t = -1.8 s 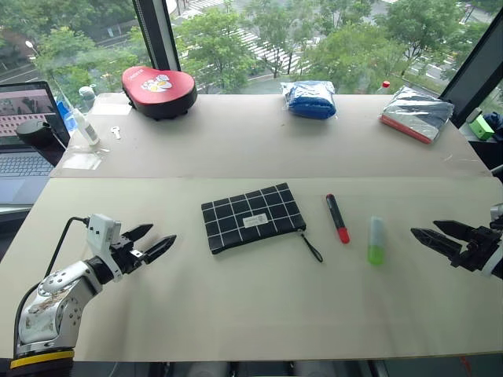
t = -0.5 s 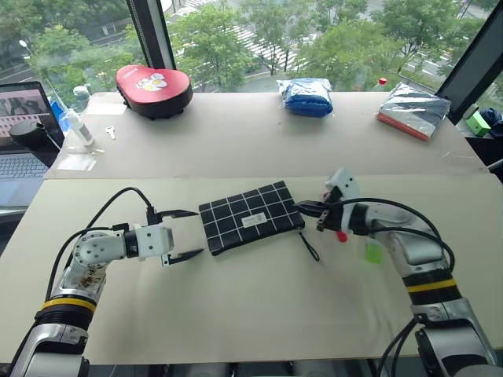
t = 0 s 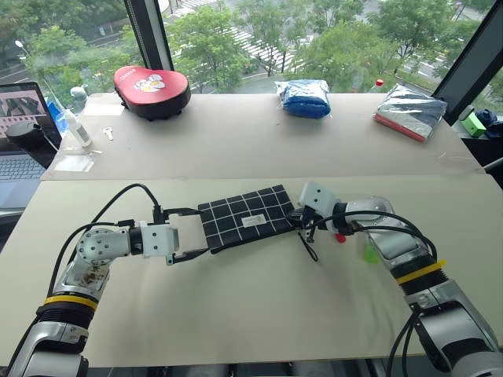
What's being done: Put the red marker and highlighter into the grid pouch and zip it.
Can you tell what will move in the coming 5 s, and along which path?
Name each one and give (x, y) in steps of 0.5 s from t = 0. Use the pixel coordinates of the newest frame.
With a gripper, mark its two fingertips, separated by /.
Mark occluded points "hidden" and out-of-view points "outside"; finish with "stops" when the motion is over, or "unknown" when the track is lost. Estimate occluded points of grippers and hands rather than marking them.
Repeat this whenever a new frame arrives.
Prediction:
black grid pouch: (251, 218) (251, 218) (255, 217) (255, 213) (258, 211) (254, 197) (257, 197) (259, 195) (260, 195) (259, 188) (263, 190)
left gripper: (205, 212)/(210, 248) (215, 214)/(221, 248) (230, 213)/(233, 247) (238, 231)/(238, 234) (242, 230)/(241, 233) (246, 215)/(244, 219) (251, 215)/(248, 220) (253, 213)/(249, 218) (252, 211)/(249, 216) stops
right gripper: (286, 217)/(290, 214) (287, 217)/(291, 214) (290, 218)/(294, 216) (291, 218)/(295, 216) (292, 216)/(298, 207) (321, 207)/(336, 196) (303, 213)/(318, 200) (291, 213)/(305, 202) (287, 212)/(295, 207) (258, 211)/(263, 208) (243, 226)/(251, 214)

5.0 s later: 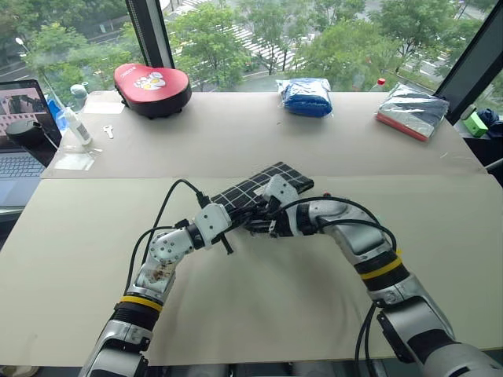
black grid pouch: (263, 190) (265, 191) (272, 190) (280, 190) (281, 191) (282, 194) (279, 195) (277, 195) (277, 195) (272, 198) (268, 203)
green highlighter: hidden (376, 240) (376, 240) (376, 240) (372, 220) (371, 187) (352, 190) (332, 202) (317, 204) (300, 209) (289, 214)
left gripper: (255, 209)/(252, 214) (258, 209)/(255, 214) (262, 206)/(260, 211) (266, 202)/(265, 208) (265, 202)/(263, 207) (263, 202)/(262, 207) (260, 205)/(259, 209) (260, 207)/(258, 212) (261, 207)/(259, 213) (260, 211)/(259, 215) (258, 212)/(256, 217)
right gripper: (243, 226)/(251, 214) (310, 224)/(317, 207) (334, 228)/(346, 218) (357, 232)/(375, 228) (356, 219)/(375, 213) (356, 189)/(372, 182) (340, 196)/(351, 184) (323, 209)/(332, 195) (309, 211)/(317, 196) (293, 214)/(296, 200) (279, 221)/(283, 206)

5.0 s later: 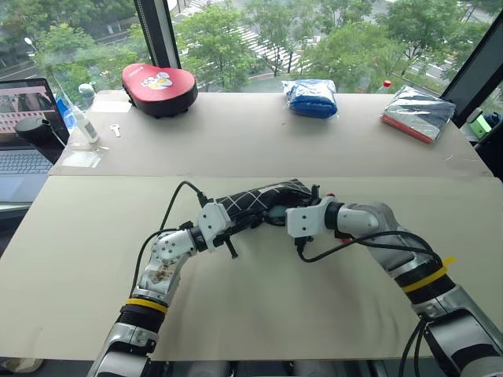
black grid pouch: (268, 203) (273, 198) (275, 195) stops
red and black marker: (338, 218) (338, 218) (338, 218) (338, 218) (337, 217) (335, 215) (333, 212) (329, 206) (324, 197) (327, 202) (339, 204)
right gripper: (279, 221)/(283, 206) (292, 204)/(299, 180) (318, 210)/(330, 191) (331, 222)/(348, 209) (328, 224)/(343, 213) (330, 221)/(340, 211) (332, 218)/(337, 208) (329, 212)/(333, 202) (325, 203)/(328, 193) (327, 207)/(331, 197) (339, 209)/(342, 199)

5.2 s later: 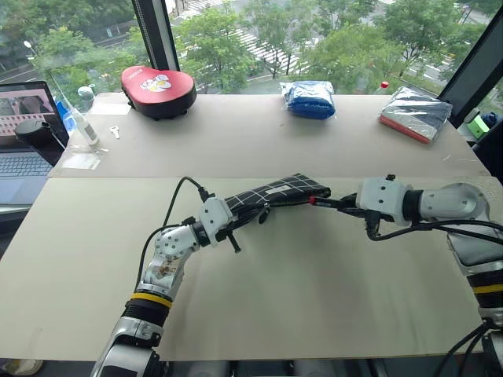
black grid pouch: (277, 195) (275, 193) (272, 191) (273, 191) (274, 191) (278, 193) (279, 194) (281, 193) (289, 198) stops
red and black marker: (337, 204) (315, 201) (292, 197) hidden hidden hidden hidden hidden hidden hidden hidden
right gripper: (336, 209)/(340, 200) (311, 205)/(313, 196) (285, 202)/(287, 193) (278, 209)/(283, 197) (278, 221)/(286, 208) (267, 225)/(281, 212) (260, 215)/(268, 208) (279, 209)/(284, 205) (331, 209)/(336, 206) (344, 205)/(352, 198) (358, 235)/(370, 219)

